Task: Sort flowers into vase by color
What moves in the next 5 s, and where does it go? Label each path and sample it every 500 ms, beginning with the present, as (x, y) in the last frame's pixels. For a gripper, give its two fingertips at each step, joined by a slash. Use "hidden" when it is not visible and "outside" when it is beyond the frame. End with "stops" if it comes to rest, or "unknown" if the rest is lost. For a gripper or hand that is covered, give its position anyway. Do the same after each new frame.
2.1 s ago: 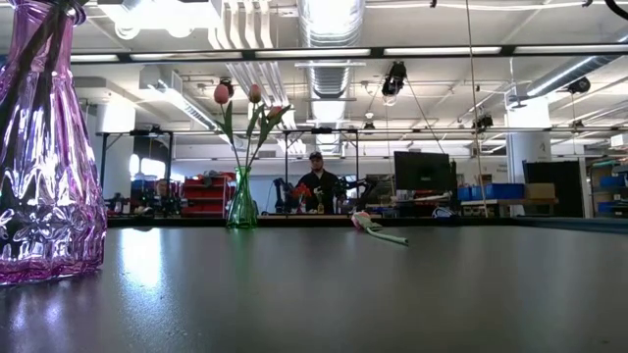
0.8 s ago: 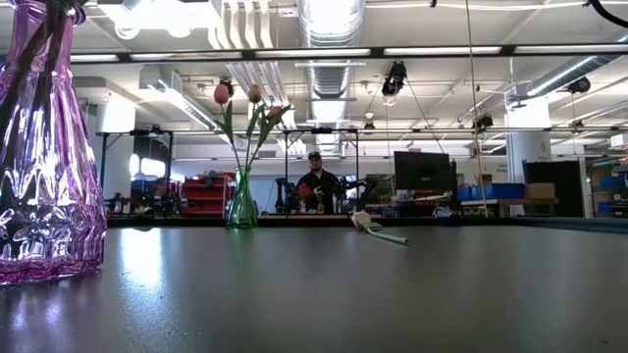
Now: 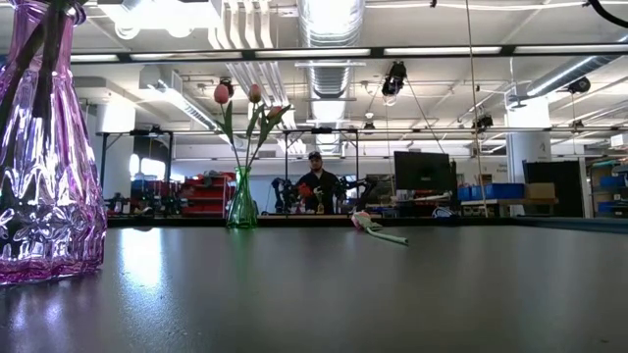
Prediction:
flower with thick dark stem: (49, 59) (44, 85) (41, 116) (40, 122) (39, 127) stops
right gripper: outside outside outside outside outside outside outside outside outside (341, 133)/(346, 133) (346, 161)/(353, 162)

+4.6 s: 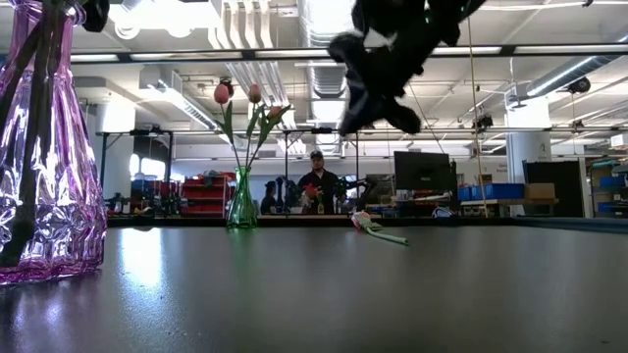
pink tulip with green stem: (373, 227) (371, 225) (370, 224) (373, 224) (381, 225) (353, 174) (279, 41) (258, 41) (247, 73) (245, 88) (250, 106)
right gripper: (341, 133)/(346, 133) (347, 168)/(355, 169) (354, 204)/(363, 204) (361, 225)/(374, 224) (366, 226)/(378, 225) (341, 171)/(347, 171) (279, 28)/(284, 31) (259, 12)/(264, 16) (246, 40)/(251, 43) (244, 58)/(250, 60) (246, 80)/(254, 82)

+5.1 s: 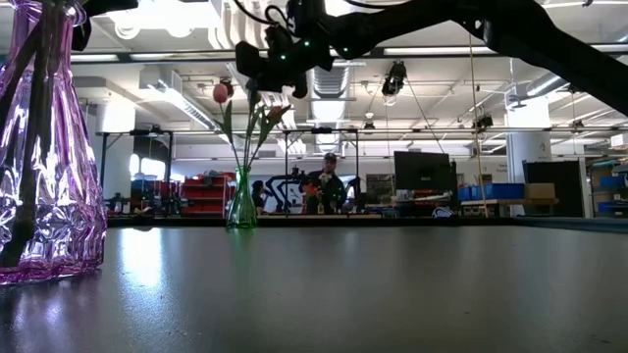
left gripper: (136, 6)/(134, 1) (136, 6)/(134, 1) (136, 6)/(134, 1) (136, 6)/(134, 1) (149, 17)/(146, 12) (164, 31)/(161, 25) (175, 43)/(173, 37) (175, 69)/(174, 63) (173, 95)/(172, 89) (173, 115)/(172, 109) (173, 124)/(172, 118)
right gripper: (247, 85)/(255, 87) (241, 89)/(258, 96) (245, 75)/(268, 82) (257, 37)/(271, 43) (276, 30)/(285, 35) (296, 31)/(301, 37) (347, 31)/(350, 37) (399, 43)/(401, 50) (437, 60)/(438, 66) (472, 75)/(474, 81) (485, 85)/(486, 91)

